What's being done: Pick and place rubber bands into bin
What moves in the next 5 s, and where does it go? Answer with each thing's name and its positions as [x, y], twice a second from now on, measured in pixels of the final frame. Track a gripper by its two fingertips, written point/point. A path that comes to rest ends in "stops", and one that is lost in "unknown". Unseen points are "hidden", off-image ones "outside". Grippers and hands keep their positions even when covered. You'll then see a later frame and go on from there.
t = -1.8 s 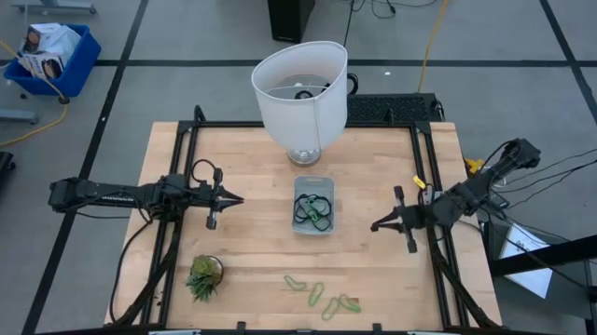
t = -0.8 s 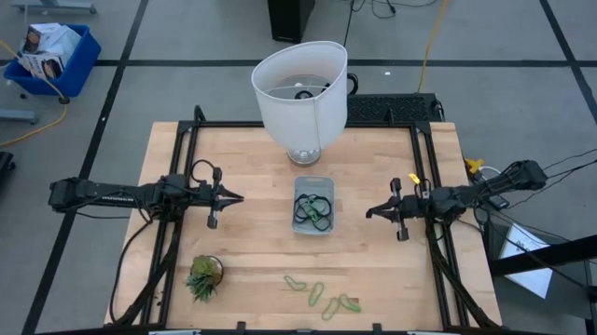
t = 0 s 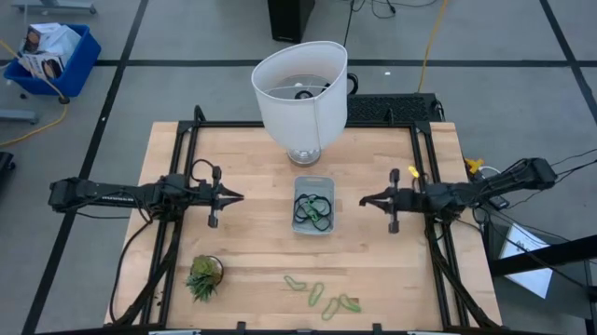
black rubber band: [363, 202] [324, 202] [309, 206] stops
robot's right gripper: [364, 198]/[364, 198] [326, 197]/[326, 197] [312, 206]/[312, 206] [312, 209]/[312, 208] [312, 213]/[312, 203] [311, 209]/[311, 195] [313, 209]/[313, 209] [343, 192]/[343, 192] [362, 201]/[362, 201] [364, 198]/[364, 198] [371, 204]/[371, 204]

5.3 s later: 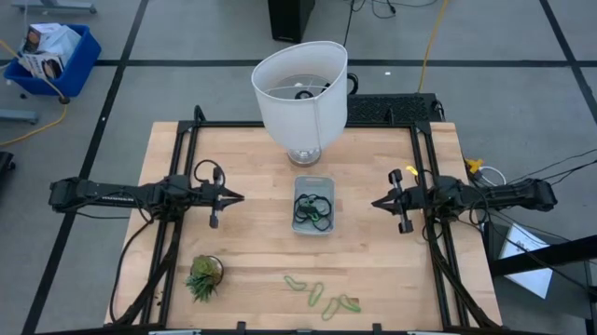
green rubber band: [295, 283] [295, 283] [295, 283] [295, 283] [295, 283] [294, 283] [288, 272] [274, 246] [260, 220] [254, 205] [278, 205]
robot's left gripper: [244, 198]/[244, 200] [244, 204]/[244, 204] [264, 227]/[264, 227] [288, 266]/[287, 268] [300, 276]/[292, 293] [295, 278]/[288, 291] [290, 284]/[290, 284] [280, 248]/[280, 248] [258, 221]/[258, 221] [250, 208]/[250, 208] [267, 195]/[267, 195]

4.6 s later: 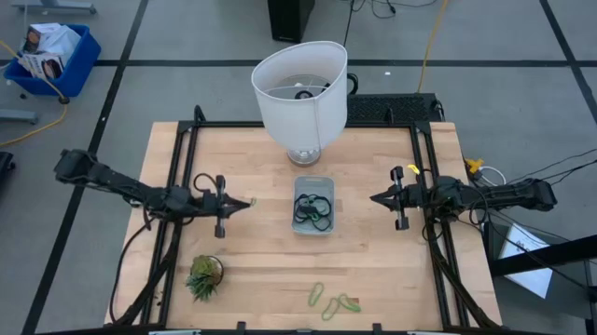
green rubber band: [253, 203] [284, 206] [304, 212] [315, 217] [317, 219] stops
robot's left gripper: [250, 206]/[250, 206] [276, 199]/[276, 199] [315, 212]/[315, 212] [318, 209]/[318, 214] [316, 203]/[316, 218] [291, 213]/[291, 214] [257, 207]/[257, 208] [246, 199]/[246, 199] stops
robot's right gripper: [370, 198]/[370, 198] [369, 199]/[369, 199] [368, 200]/[368, 200] [368, 200]/[368, 200] [368, 200]/[368, 200] [368, 200]/[368, 200] [368, 201]/[368, 201] [368, 200]/[368, 200] [367, 201]/[367, 201] [366, 200]/[366, 200] [345, 251]/[342, 239]

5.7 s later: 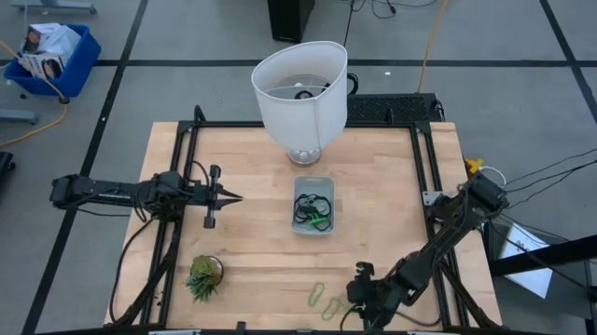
green rubber band: [350, 303] [350, 303] [349, 303] [347, 295] [348, 261] [359, 244] [362, 225] [340, 217] [318, 216] [312, 215] [312, 215]
robot's right gripper: [350, 311]/[349, 295] [354, 314]/[354, 300] [355, 307]/[356, 297] [356, 301]/[356, 300] [352, 262]/[352, 262] [362, 239]/[362, 239] [368, 225]/[368, 225] [345, 213]/[345, 213] [319, 209]/[319, 209] [317, 211]/[317, 209] [317, 212]/[317, 201]

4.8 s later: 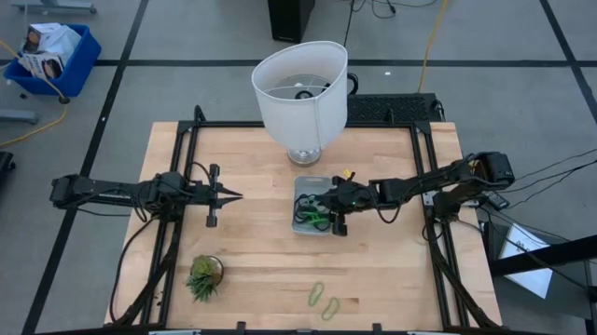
green rubber band: [316, 294] [316, 294] [316, 294] [316, 294] [316, 294] [316, 294] [318, 292] [319, 290] [320, 288] [320, 285] [319, 282]
robot's left gripper: [243, 195]/[243, 198] [246, 200]/[246, 200] [254, 215]/[254, 216] [266, 229]/[266, 229] [305, 276]/[303, 278] [319, 279]/[314, 291] [323, 279]/[319, 289] [321, 287]/[320, 289] [325, 276]/[322, 285] [329, 276]/[324, 287] [326, 281]/[326, 281]
robot's right gripper: [316, 213]/[317, 203] [327, 212]/[326, 211] [355, 209]/[355, 209] [367, 206]/[367, 206] stops

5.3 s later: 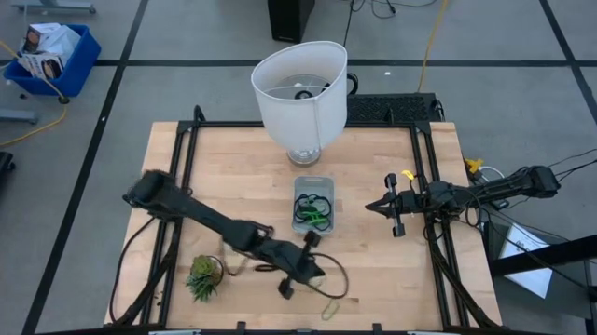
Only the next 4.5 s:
green rubber band: [319, 280] [310, 253] [300, 226] [303, 213] [317, 217] stops
robot's left gripper: [325, 274]/[325, 274] [277, 238]/[277, 238] [266, 214]/[266, 214] [309, 207]/[309, 207] [319, 205]/[319, 210] [304, 207]/[301, 216] [260, 197]/[260, 198] [241, 199]/[241, 199] [241, 191]/[242, 193] [243, 193]/[243, 195]
robot's right gripper: [366, 207]/[366, 207] [365, 207]/[365, 207] [365, 207]/[365, 207] [365, 207]/[365, 207] [364, 208]/[364, 208] [363, 209]/[363, 209] [362, 209]/[362, 209] [362, 209]/[362, 209] [349, 239]/[349, 238] [328, 291]/[324, 277]

